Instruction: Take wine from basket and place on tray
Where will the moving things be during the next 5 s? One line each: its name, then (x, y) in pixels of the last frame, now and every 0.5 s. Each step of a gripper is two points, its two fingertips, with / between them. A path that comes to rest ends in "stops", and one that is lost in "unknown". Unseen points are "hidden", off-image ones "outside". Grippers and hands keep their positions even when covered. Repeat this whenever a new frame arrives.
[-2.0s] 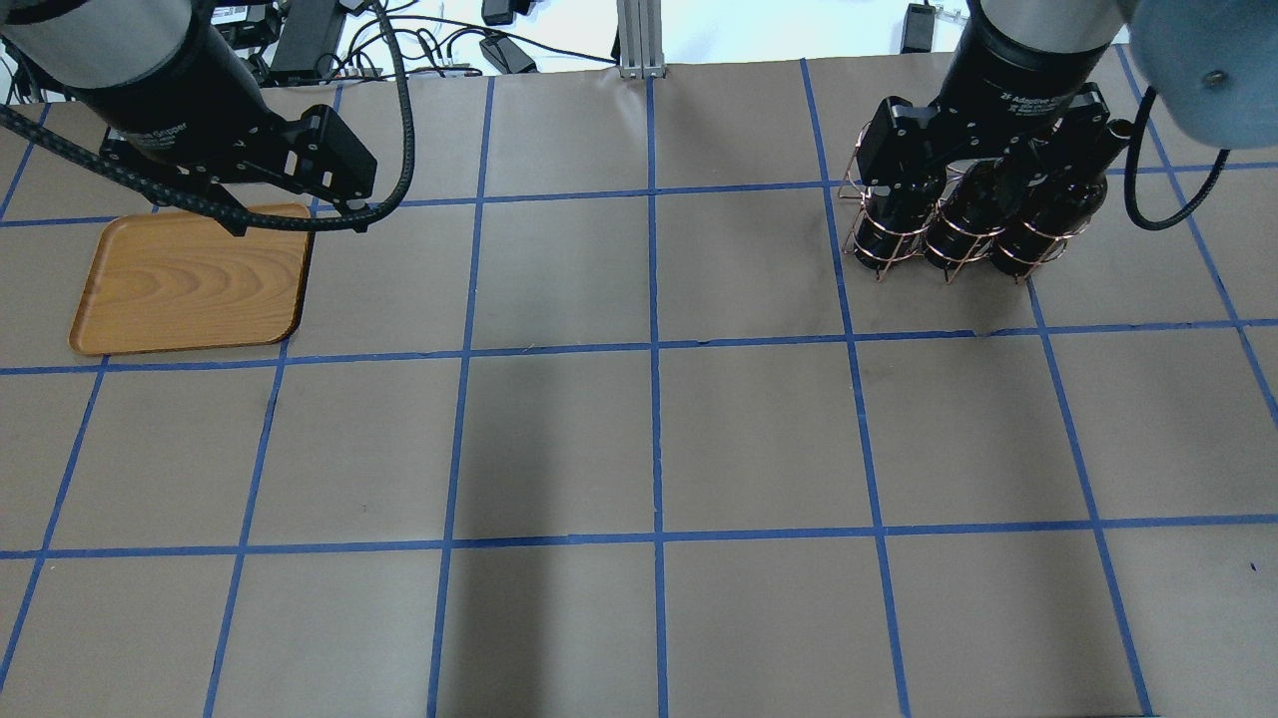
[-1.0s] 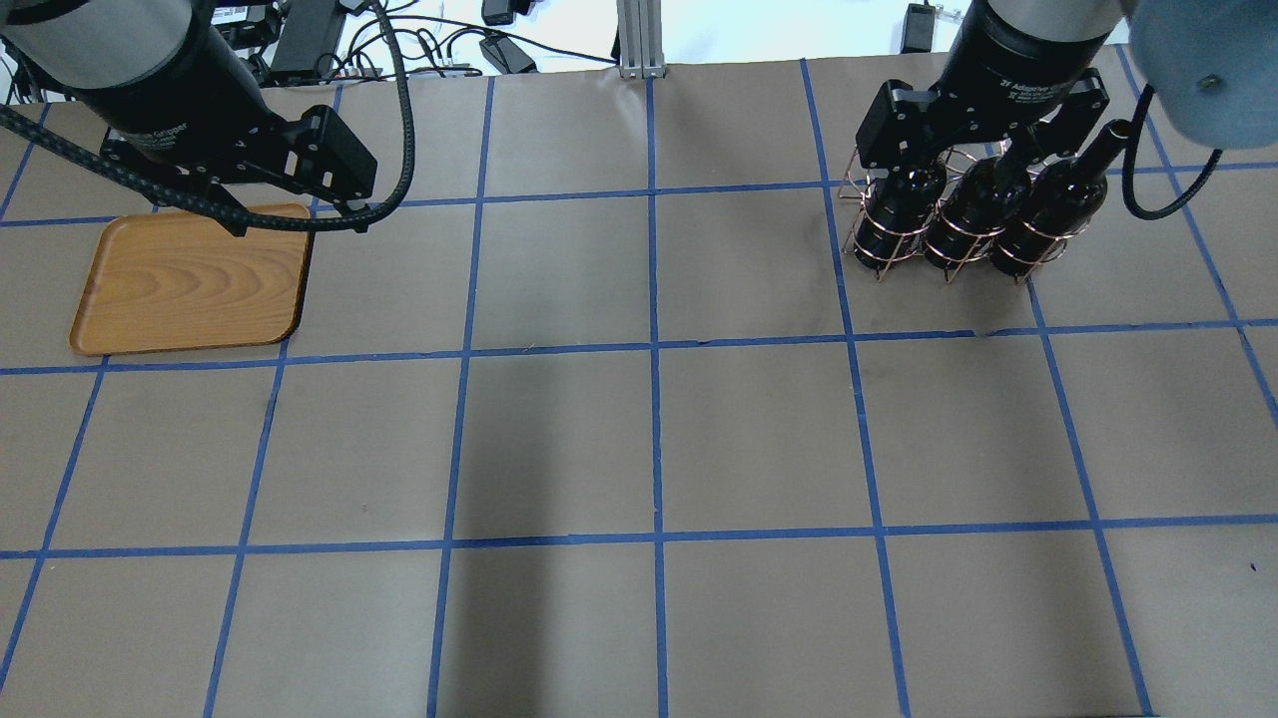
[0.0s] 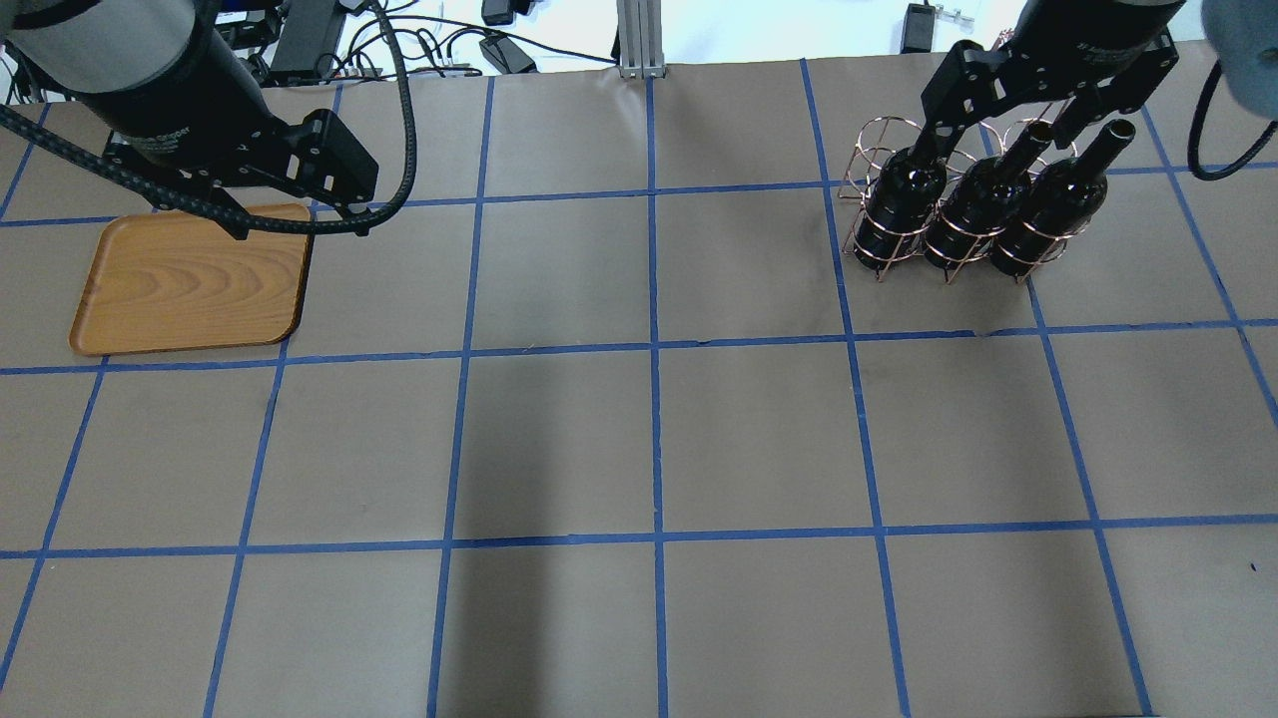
robot's right gripper: (937, 149)/(1045, 143) (983, 122)/(1082, 111) (989, 133)/(1068, 123) (990, 142)/(1065, 134) (997, 148)/(1046, 143) (998, 145)/(1041, 141) (1001, 144)/(1034, 141) (1017, 142)/(1019, 142) (995, 137)/(1052, 130) (987, 137)/(1068, 127) (997, 152)/(1044, 147)

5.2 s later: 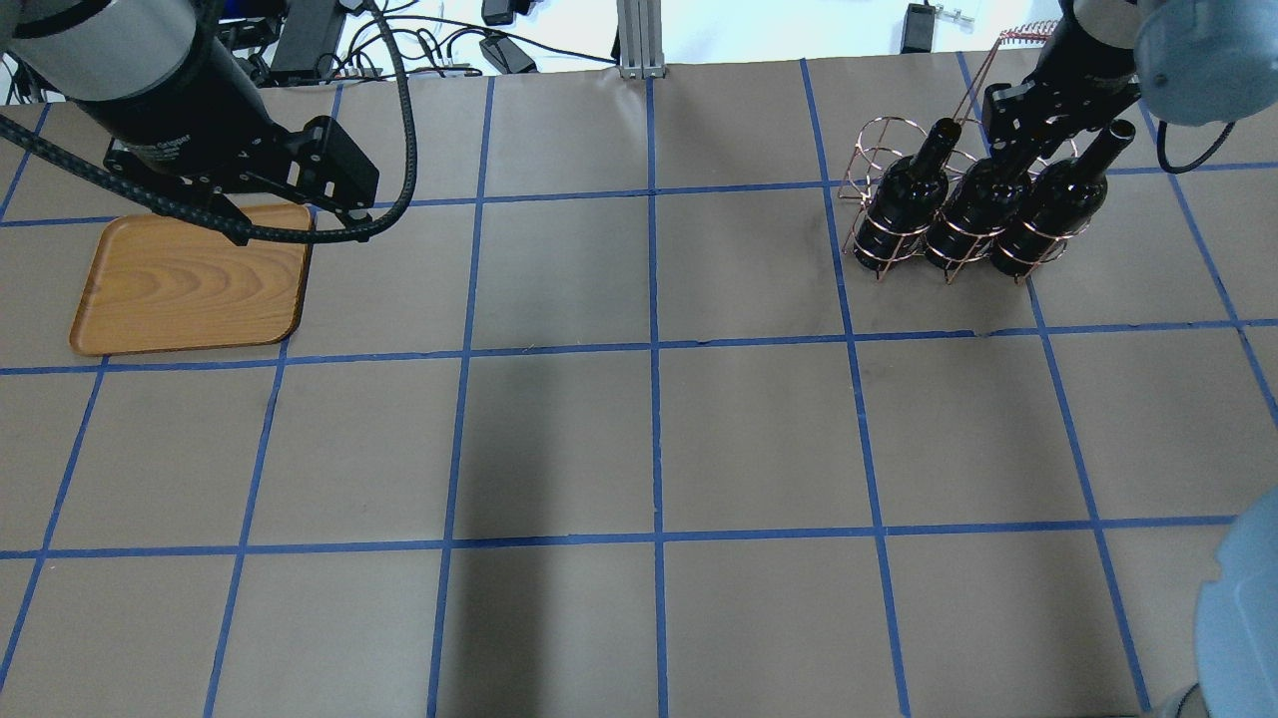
dark wine bottle: (984, 201) (984, 201) (997, 186) (1003, 184) (1006, 187) (907, 214) (792, 241) (662, 303) (575, 364) (564, 380) (554, 395)
robot's left gripper: (254, 236)/(365, 231) (254, 236)/(365, 231) (254, 236)/(365, 231) (254, 236)/(365, 231) (233, 237)/(346, 234) (167, 238)/(281, 234) (73, 244)/(185, 233) (26, 254)/(136, 239) (13, 261)/(121, 245) stops
robot's right gripper: (997, 153)/(1042, 148) (1004, 148)/(1033, 145) (1017, 137)/(1047, 134) (1062, 114)/(1097, 109) (1052, 129)/(1092, 126) (942, 155)/(981, 154) (758, 201)/(794, 204) (615, 270)/(650, 274) (542, 330)/(574, 335) (524, 366)/(558, 372) (533, 288)/(625, 304)

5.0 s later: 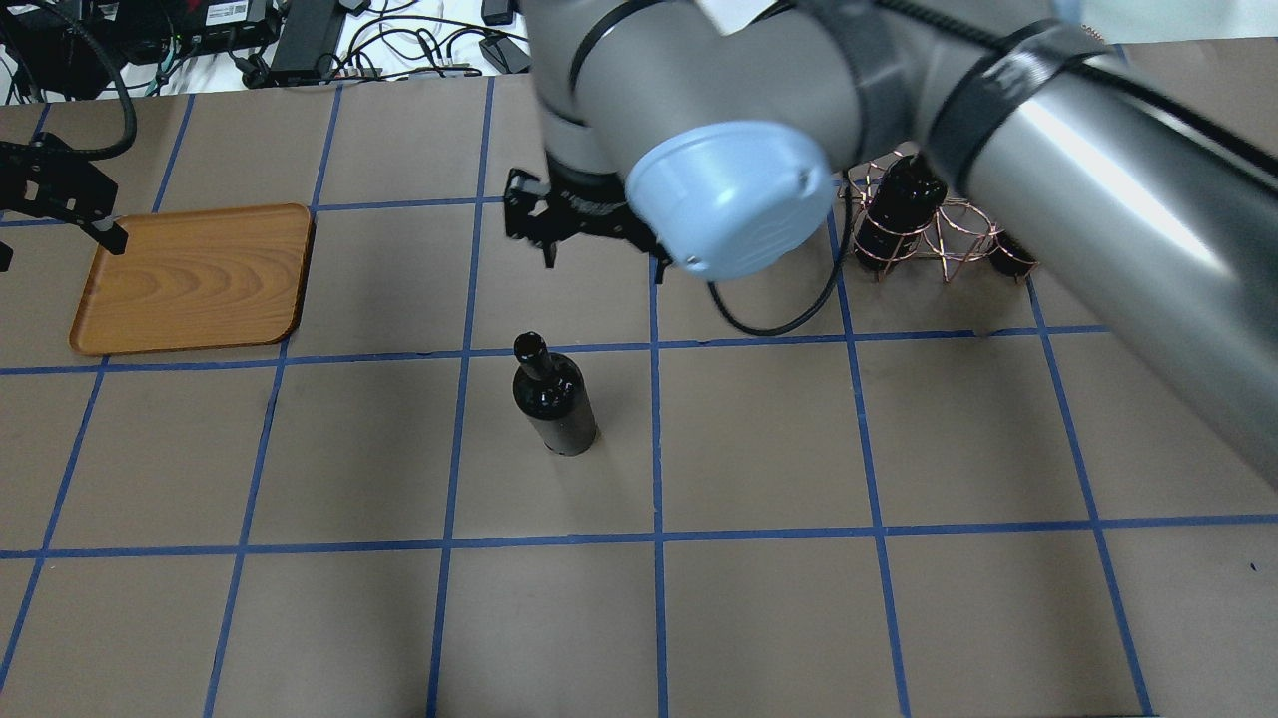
dark wine bottle: (553, 397) (553, 397) (553, 397) (553, 397) (553, 397) (553, 397) (553, 397) (553, 397) (553, 397) (552, 395) (535, 356)
robot's left gripper: (14, 264)/(121, 247) (144, 232)/(252, 224) (320, 257)/(427, 251) (404, 301)/(503, 288) (457, 335)/(553, 318) (480, 353)/(573, 337) (492, 356)/(574, 342) (500, 361)/(569, 350) (510, 365)/(564, 356) (518, 358)/(549, 353) (454, 276)/(487, 271)
robot's right gripper: (543, 274)/(639, 289) (771, 126)/(873, 135) (852, 122)/(953, 130) (857, 154)/(956, 162) (863, 161)/(964, 169) (865, 166)/(967, 174) (864, 166)/(966, 174) (865, 168)/(968, 176) (866, 182)/(969, 190) (879, 189)/(983, 194) (885, 190)/(990, 194)

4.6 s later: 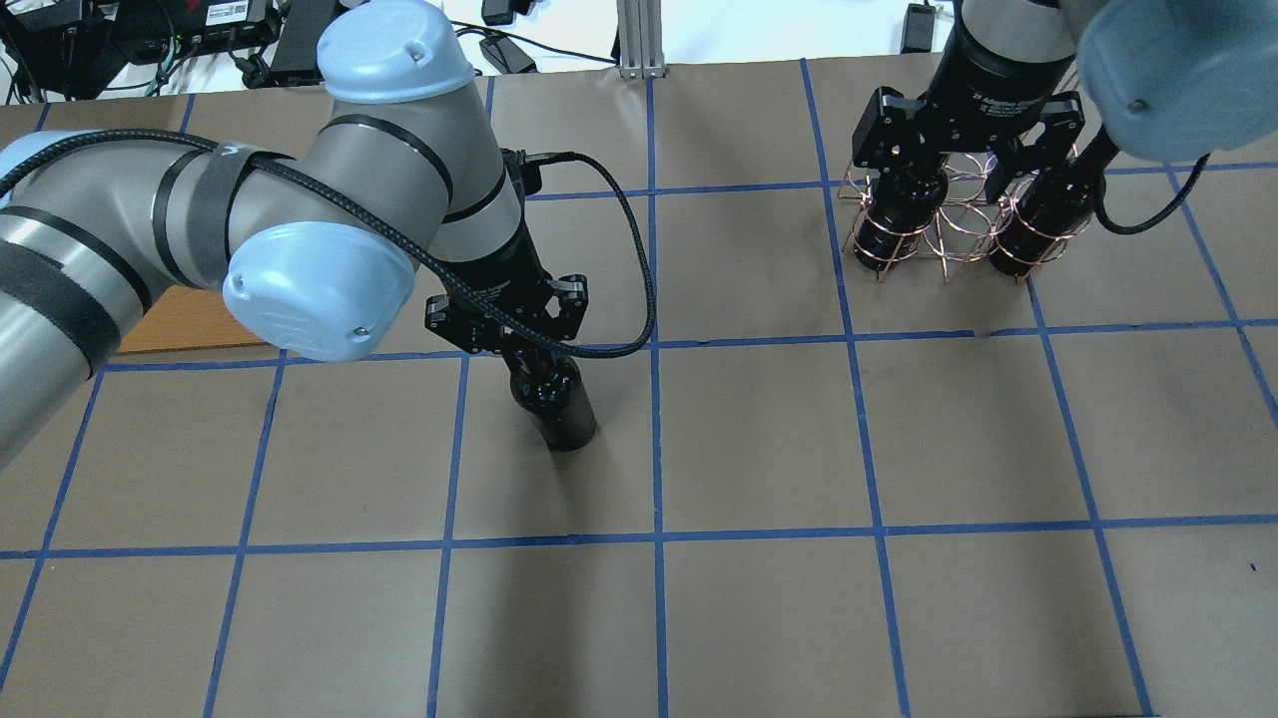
dark wine bottle: (551, 393) (500, 340) (288, 269) (129, 225) (85, 225) (85, 233) (94, 236) (101, 232) stops
robot's left gripper: (513, 348)/(545, 343) (410, 255)/(443, 251) (193, 194)/(225, 195) (19, 182)/(49, 185) outside/(13, 182) outside/(22, 198) (7, 203)/(32, 203) (4, 204)/(39, 203) outside/(26, 186) (14, 165)/(100, 163) (212, 170)/(314, 169)

